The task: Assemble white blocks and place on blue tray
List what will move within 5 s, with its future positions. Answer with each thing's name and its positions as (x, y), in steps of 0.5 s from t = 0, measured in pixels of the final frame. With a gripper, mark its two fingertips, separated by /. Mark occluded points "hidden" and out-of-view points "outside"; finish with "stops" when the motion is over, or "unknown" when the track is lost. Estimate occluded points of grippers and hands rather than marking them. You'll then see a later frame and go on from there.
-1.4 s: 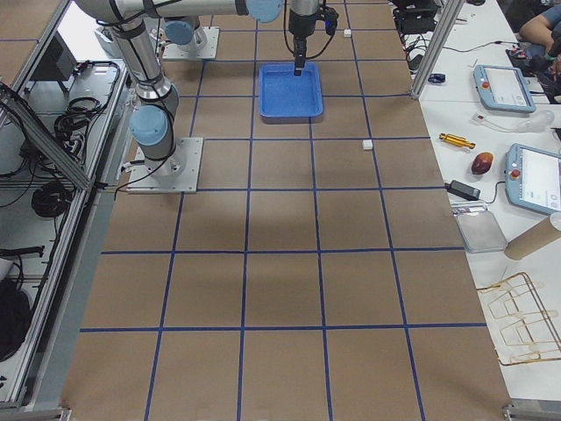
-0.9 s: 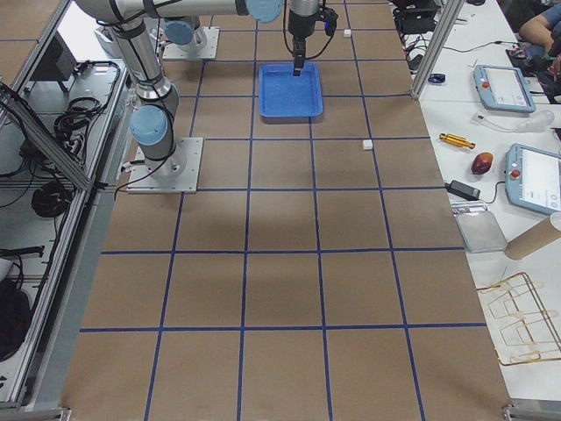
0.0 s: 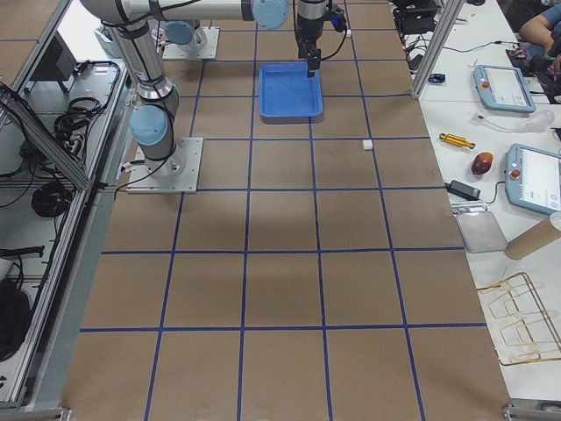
robot's left gripper: outside outside outside outside/(328, 6) (341, 11)/(341, 21) (348, 21)/(348, 31) (346, 27)/(347, 37) (346, 28)/(348, 39) (347, 31)/(348, 41) stops
robot's right gripper: (302, 60)/(310, 77) (313, 72)/(330, 88) (330, 90)/(351, 103) (343, 109)/(367, 118) (357, 123)/(382, 125) (362, 134)/(386, 132) (362, 141)/(384, 141) (360, 143)/(382, 144) (357, 147)/(379, 148) stops

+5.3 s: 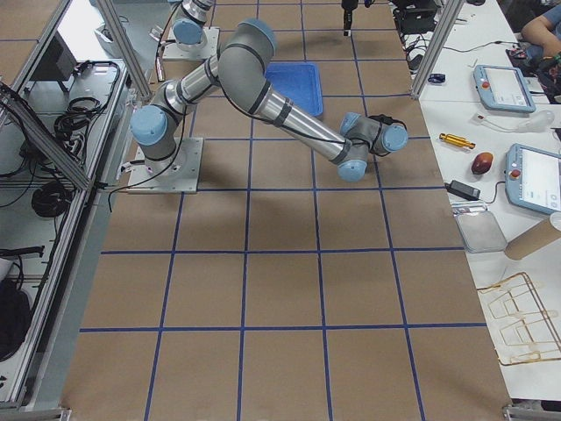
white block: (347, 32) (335, 39) (323, 46) (310, 56) (297, 68) hidden hidden hidden hidden hidden hidden
robot's left gripper: (346, 35)/(346, 38) (335, 36)/(335, 40) (323, 46)/(323, 50) (307, 56)/(307, 60) (297, 67)/(297, 72) (295, 74)/(295, 78) (292, 78)/(293, 83) (289, 82)/(290, 86) (289, 83)/(290, 88) (288, 82)/(290, 89) (292, 74)/(295, 83)
robot's right gripper: (357, 147)/(376, 148) (360, 147)/(373, 148) (363, 145)/(372, 146) (367, 134)/(375, 135) (355, 116)/(364, 116) (330, 111)/(339, 112) (316, 106)/(324, 106) (308, 102)/(316, 102) (303, 101)/(311, 101) (300, 98)/(308, 98) (299, 96)/(307, 96)

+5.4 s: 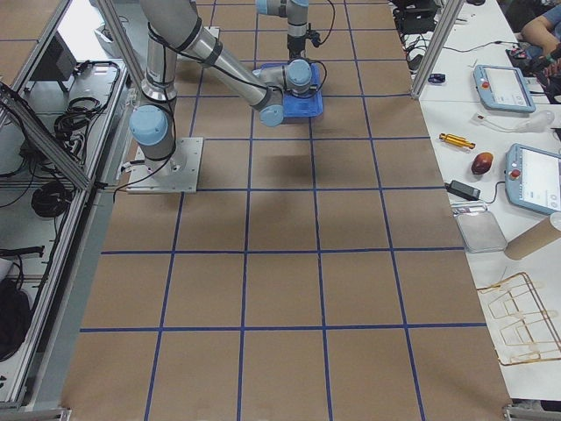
robot's left gripper: (294, 73)/(297, 81) (290, 76)/(292, 81) (290, 78)/(291, 80) (289, 82)/(290, 82) (288, 84)/(288, 84) (287, 85)/(287, 85) (287, 85)/(287, 85) (287, 85)/(287, 85) (287, 85)/(287, 85) (288, 85)/(288, 85) (290, 81)/(290, 82)
robot's right gripper: (297, 95)/(305, 95) (294, 96)/(302, 96) (291, 97)/(298, 97) (289, 97)/(297, 97) (289, 98)/(297, 97) (289, 97)/(296, 96) (289, 96)/(296, 96) (285, 96)/(300, 96) (284, 94)/(303, 95) (285, 90)/(305, 92) (290, 84)/(310, 89)

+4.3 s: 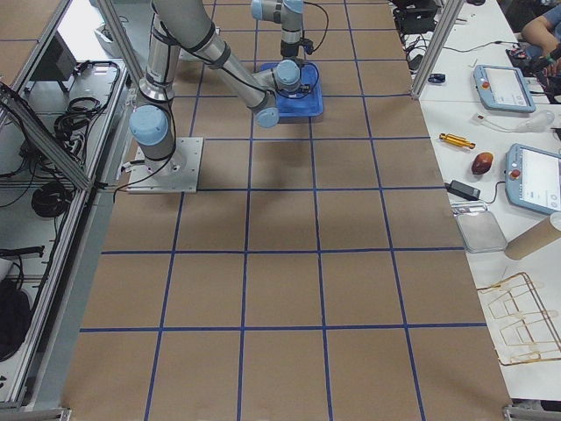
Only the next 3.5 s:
robot's left gripper: (287, 85)/(287, 85) (288, 84)/(288, 84) (294, 73)/(295, 76) (299, 40)/(301, 50) outside/(308, 5) outside outside outside
robot's right gripper: (284, 92)/(304, 94) (287, 86)/(307, 90) (295, 81)/(313, 88) (303, 74)/(319, 87) (310, 78)/(321, 93) (298, 80)/(300, 98) (285, 69)/(282, 88) (279, 65)/(275, 83)

